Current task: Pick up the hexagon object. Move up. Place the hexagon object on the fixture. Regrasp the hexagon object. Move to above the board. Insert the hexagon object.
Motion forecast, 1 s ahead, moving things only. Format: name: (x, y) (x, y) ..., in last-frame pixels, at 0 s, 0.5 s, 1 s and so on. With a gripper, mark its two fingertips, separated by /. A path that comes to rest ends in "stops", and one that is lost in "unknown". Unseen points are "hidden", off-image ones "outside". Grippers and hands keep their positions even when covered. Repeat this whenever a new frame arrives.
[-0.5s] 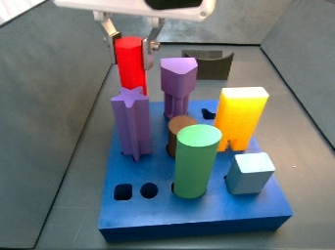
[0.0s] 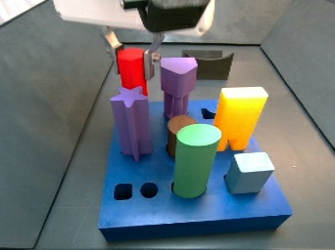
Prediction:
red hexagon peg: (134, 82) (141, 92) (143, 93)
purple three-prong peg: (178, 86) (183, 86) (186, 87)
yellow two-prong block: (239, 118) (242, 120) (245, 121)
gripper: (149, 77)/(127, 74) (154, 89)/(134, 84) (157, 89)/(136, 84)

